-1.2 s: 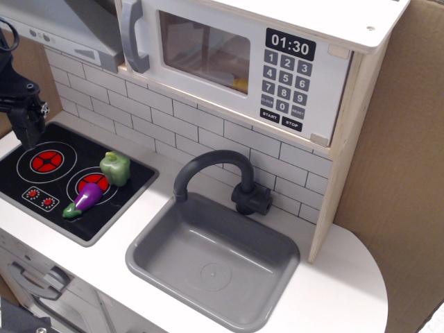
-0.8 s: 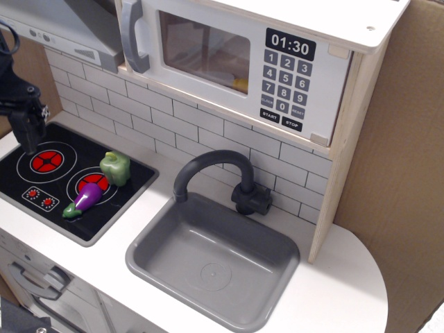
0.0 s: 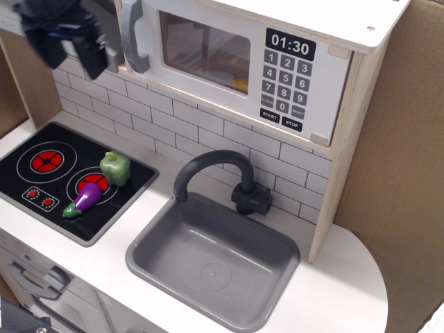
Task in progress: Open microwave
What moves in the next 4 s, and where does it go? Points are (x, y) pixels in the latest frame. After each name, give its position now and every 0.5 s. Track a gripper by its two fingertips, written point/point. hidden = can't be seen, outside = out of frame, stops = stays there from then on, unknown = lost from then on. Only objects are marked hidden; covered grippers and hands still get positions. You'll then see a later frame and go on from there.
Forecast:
white microwave door: (229, 64) (229, 64) (229, 64) (229, 65) (222, 71) (212, 83) (210, 85) (209, 87) (204, 104)
black robot gripper: (53, 68)/(94, 78) (91, 51)/(130, 62) (101, 42)/(136, 52) (113, 39)/(136, 47) (109, 57)/(122, 63) (71, 74)/(99, 82) outside outside (79, 80)/(136, 91)

